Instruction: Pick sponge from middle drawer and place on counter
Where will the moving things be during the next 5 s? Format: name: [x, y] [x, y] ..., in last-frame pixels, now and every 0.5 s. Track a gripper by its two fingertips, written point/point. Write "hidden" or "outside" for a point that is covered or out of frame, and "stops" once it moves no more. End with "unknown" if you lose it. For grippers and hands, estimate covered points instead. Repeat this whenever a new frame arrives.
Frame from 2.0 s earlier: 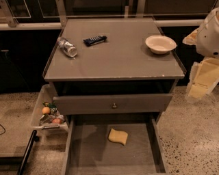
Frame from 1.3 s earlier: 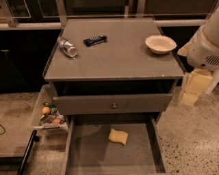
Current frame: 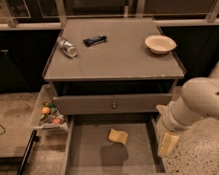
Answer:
robot gripper with yellow fingers: [157, 107]/[161, 156] [155, 103]/[159, 151] [154, 104]/[156, 152] [146, 113]/[146, 157] [138, 121]/[136, 162] [134, 123]/[133, 163] [131, 126]/[130, 164] [127, 128]/[125, 163] [125, 127]/[122, 161] [122, 127]/[119, 158] [120, 128]/[117, 156]

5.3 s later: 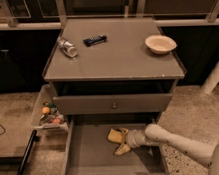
yellow sponge: [117, 137] [116, 139] [116, 140] [115, 141] [116, 139] [116, 137] [118, 134] [123, 127] [130, 115] [130, 115] [132, 108]
robot gripper with yellow fingers: [119, 129]/[115, 154] [118, 131]/[115, 152] [118, 133]/[115, 149] [117, 135]/[115, 148] [117, 133]/[115, 146] [118, 130]/[115, 145] [119, 127]/[117, 143] [123, 118]/[122, 135] [130, 106]/[129, 124] [130, 106]/[129, 124] [131, 98]/[131, 117]

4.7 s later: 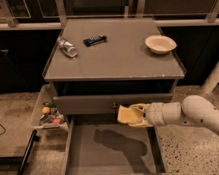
yellow sponge: [130, 115] [132, 104] [134, 84] [133, 58] [130, 53] [125, 46] [121, 44] [122, 48] [121, 50] [121, 51] [122, 54]
robot gripper with yellow fingers: [130, 106]/[129, 125] [132, 94]/[131, 113] [133, 73]/[133, 95] [132, 48]/[133, 69] [129, 43]/[130, 63] [126, 37]/[125, 56] [123, 36]/[119, 53] [124, 41]/[121, 56] [124, 43]/[121, 58] [124, 44]/[120, 59] [127, 39]/[121, 64]

